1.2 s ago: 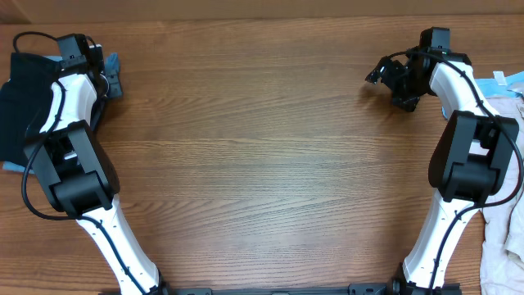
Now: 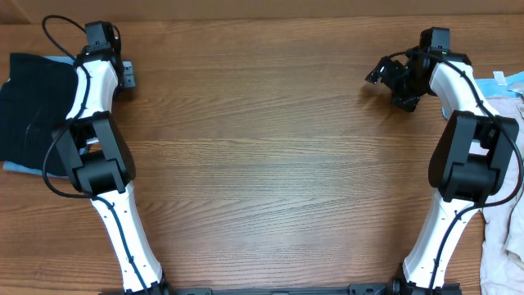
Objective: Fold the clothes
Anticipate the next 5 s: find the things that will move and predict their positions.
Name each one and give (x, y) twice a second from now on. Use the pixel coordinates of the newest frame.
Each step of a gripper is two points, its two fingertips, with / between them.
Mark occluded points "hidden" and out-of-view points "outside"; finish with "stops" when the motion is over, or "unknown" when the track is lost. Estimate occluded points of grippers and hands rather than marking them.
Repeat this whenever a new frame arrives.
robot's left gripper: (115, 83)/(115, 83) (109, 77)/(118, 77) (137, 28)/(174, 35) (137, 28)/(174, 35) (137, 28)/(174, 35) (137, 28)/(174, 35) (137, 28)/(174, 36) (137, 28)/(174, 36) (137, 28)/(174, 36) (131, 24)/(171, 32) outside
robot's right gripper: (367, 80)/(392, 100) (367, 80)/(392, 100) (367, 80)/(392, 100) (367, 80)/(392, 100) (398, 9)/(433, 28) (455, 244)/(502, 201) (392, 169)/(434, 154) (367, 164)/(407, 161) (364, 167)/(403, 165) stops

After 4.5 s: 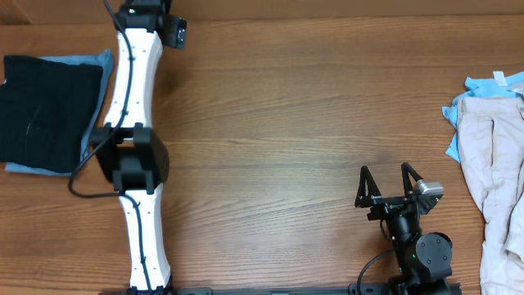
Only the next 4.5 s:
robot's left gripper: (131, 24)/(171, 32) outside outside (91, 190)/(152, 194) (144, 156)/(193, 167) (154, 168)/(199, 178) (124, 180)/(165, 168) stops

